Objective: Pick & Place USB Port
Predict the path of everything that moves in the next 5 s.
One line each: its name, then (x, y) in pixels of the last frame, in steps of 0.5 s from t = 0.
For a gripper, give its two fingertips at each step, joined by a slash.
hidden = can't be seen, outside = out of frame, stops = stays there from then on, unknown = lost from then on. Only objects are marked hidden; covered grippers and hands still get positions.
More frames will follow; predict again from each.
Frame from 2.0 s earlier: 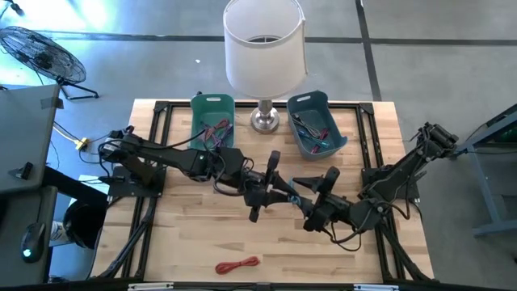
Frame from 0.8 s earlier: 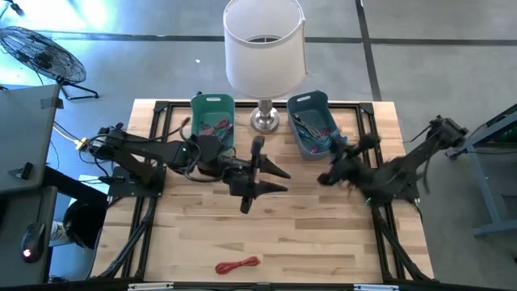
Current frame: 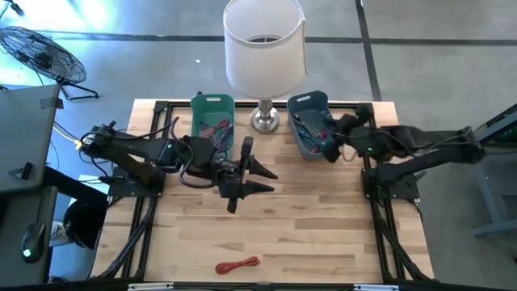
teal USB hub: (326, 126) (313, 132) stops
red bundled cable: (238, 264) (238, 264) (238, 264) (238, 264) (238, 264) (238, 264) (238, 264) (235, 256) (234, 187) (212, 113) (191, 119)
robot's left gripper: (278, 178)/(275, 188) (273, 192)/(269, 201) (262, 192)/(258, 200) (234, 231)/(227, 238) (234, 243)/(231, 252) (236, 255)/(235, 263) (239, 260)/(239, 268) (235, 258)/(235, 261) (247, 192)/(247, 192) (211, 112)/(212, 113) (186, 120)/(187, 121)
robot's right gripper: (324, 121)/(324, 121) (315, 118)/(321, 113) (308, 130)/(318, 116) (306, 161)/(310, 143) (305, 178)/(306, 159) (309, 192)/(308, 172) (315, 203)/(311, 183) (321, 215)/(316, 195) (319, 214)/(315, 193) (312, 219)/(310, 198) (308, 220)/(306, 200)

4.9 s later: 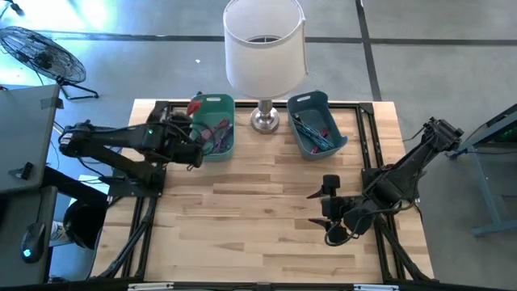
red bundled cable: (189, 117) (198, 125) (209, 122) (213, 126) stops
robot's left gripper: (186, 115)/(187, 115) (197, 126)/(197, 127) (210, 120)/(212, 122) (207, 117)/(215, 122) (210, 115)/(213, 123) (213, 144)/(213, 144) (200, 155)/(200, 155) (198, 166)/(198, 166) (203, 176)/(203, 176) (202, 184)/(202, 184) (204, 185)/(204, 185)
robot's right gripper: (308, 221)/(306, 200) (306, 217)/(305, 197) (305, 219)/(304, 199) (305, 219)/(304, 199) (303, 215)/(302, 195) (288, 195)/(287, 194) (275, 170)/(275, 170) (277, 153)/(277, 153) (278, 156)/(278, 156) (298, 163)/(298, 163) (307, 170)/(307, 170)

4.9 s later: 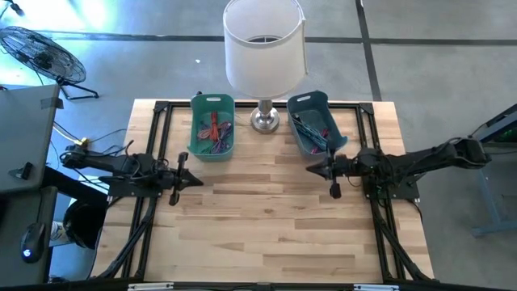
robot's right gripper: (305, 169)/(305, 169) (309, 172)/(309, 172) (309, 174)/(309, 174) (309, 174)/(309, 173) (321, 166)/(321, 165) (328, 163)/(328, 162) (341, 157)/(341, 157) (347, 155)/(347, 154) (342, 157)/(342, 157) (330, 165)/(330, 165) (327, 168)/(327, 168)

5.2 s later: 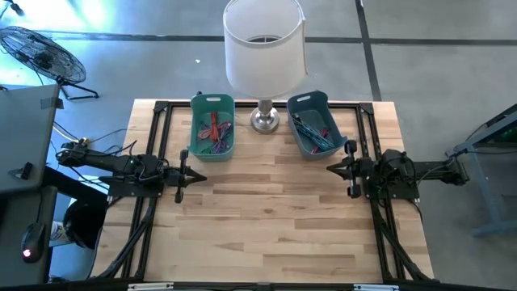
robot's left gripper: (207, 179)/(207, 179) (207, 179)/(207, 179) (207, 179)/(207, 179) (203, 175)/(203, 175) (204, 169)/(204, 169) stops

